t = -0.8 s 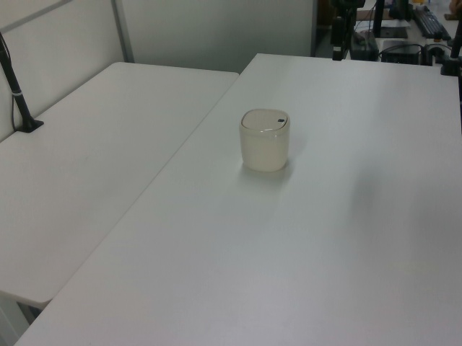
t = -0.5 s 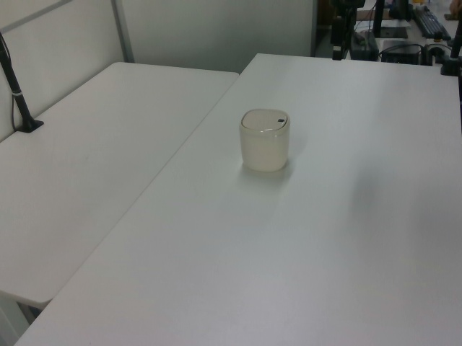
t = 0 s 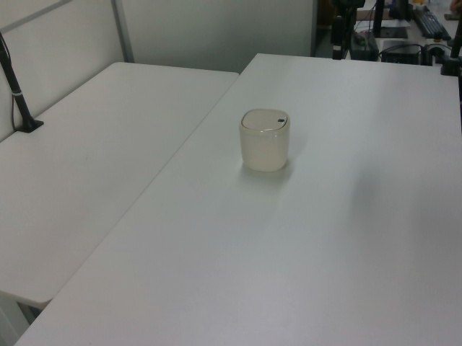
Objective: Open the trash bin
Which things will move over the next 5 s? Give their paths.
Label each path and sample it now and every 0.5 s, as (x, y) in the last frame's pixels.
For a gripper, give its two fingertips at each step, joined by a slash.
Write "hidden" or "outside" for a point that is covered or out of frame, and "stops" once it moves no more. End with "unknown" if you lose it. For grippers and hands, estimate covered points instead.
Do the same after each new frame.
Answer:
cream trash bin lid: (263, 120) (263, 120) (263, 120) (263, 120) (263, 120) (263, 120) (263, 120) (263, 120) (262, 117) (252, 106) (248, 102)
gripper: (346, 47)/(337, 59) (343, 54)/(339, 61) (332, 63)/(332, 63) (301, 84)/(301, 84) (281, 105)/(281, 105) (277, 118)/(277, 118) (276, 120)/(276, 120) (276, 121)/(276, 121) (276, 117)/(276, 117) (308, 82)/(307, 83) (338, 52)/(337, 55)

